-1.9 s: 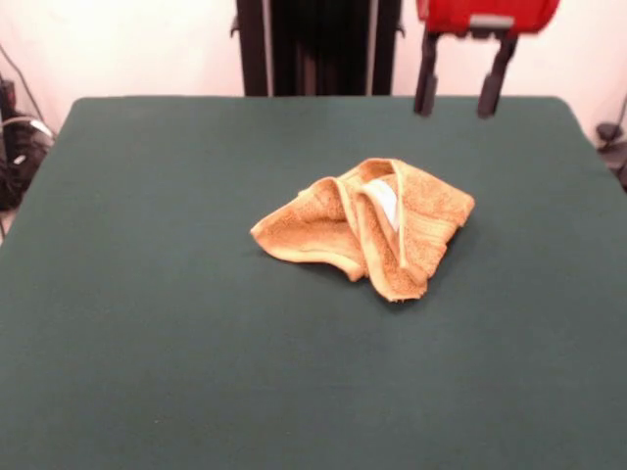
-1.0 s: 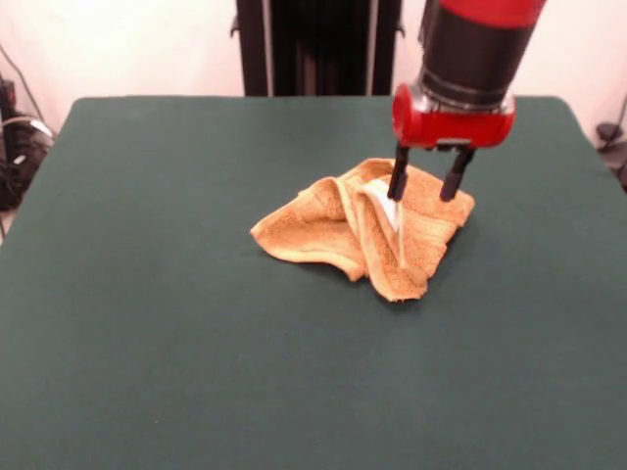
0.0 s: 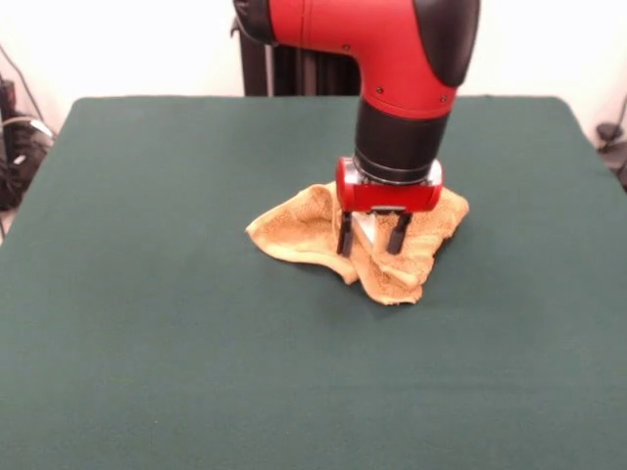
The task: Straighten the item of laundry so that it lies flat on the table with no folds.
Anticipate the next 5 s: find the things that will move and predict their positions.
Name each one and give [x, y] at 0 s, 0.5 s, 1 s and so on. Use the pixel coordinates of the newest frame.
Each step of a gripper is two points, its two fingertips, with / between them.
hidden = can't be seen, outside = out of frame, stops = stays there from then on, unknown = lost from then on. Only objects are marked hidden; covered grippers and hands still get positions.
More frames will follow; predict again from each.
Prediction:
orange towel: [364, 230] [365, 230] [368, 232] [368, 232] [366, 204] [431, 98] [483, 40] [482, 49] [468, 54] [363, 118] [304, 201]
gripper: [387, 254]/[351, 253] [388, 256]/[363, 255] [385, 259]/[384, 259] [387, 254]/[387, 254] [431, 155]/[430, 155] outside outside outside outside outside [320, 98]/[319, 98]

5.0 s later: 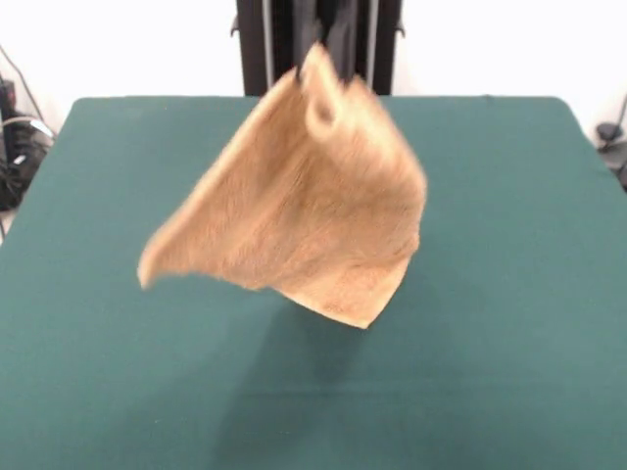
orange towel: [304, 201] [290, 271] [296, 288] [299, 275] [284, 231] [263, 220] [257, 220] [257, 220] [257, 220] [257, 220] [255, 197]
gripper: [324, 88]/[324, 88] [283, 214]/[282, 214] [306, 238]/[306, 238] [326, 207]/[326, 207] [289, 132]/[289, 132] [230, 125]/[229, 125] [218, 130]/[217, 130] [218, 130]/[217, 130] [217, 130]/[217, 130] [221, 130]/[221, 130] [229, 90]/[229, 90]

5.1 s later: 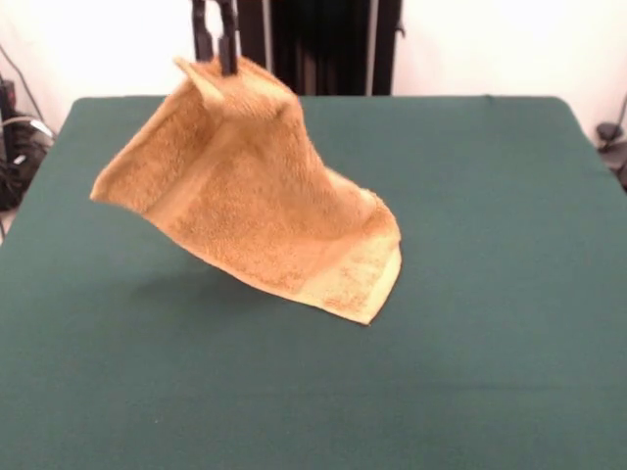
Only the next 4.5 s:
orange towel: [255, 191] [103, 157] [120, 221] stops
gripper: [220, 70]/[220, 70] outside outside outside outside [311, 56]/[261, 56] [318, 141]/[274, 142] [309, 206]/[269, 208] [290, 235]/[251, 237] [263, 238]/[226, 239]

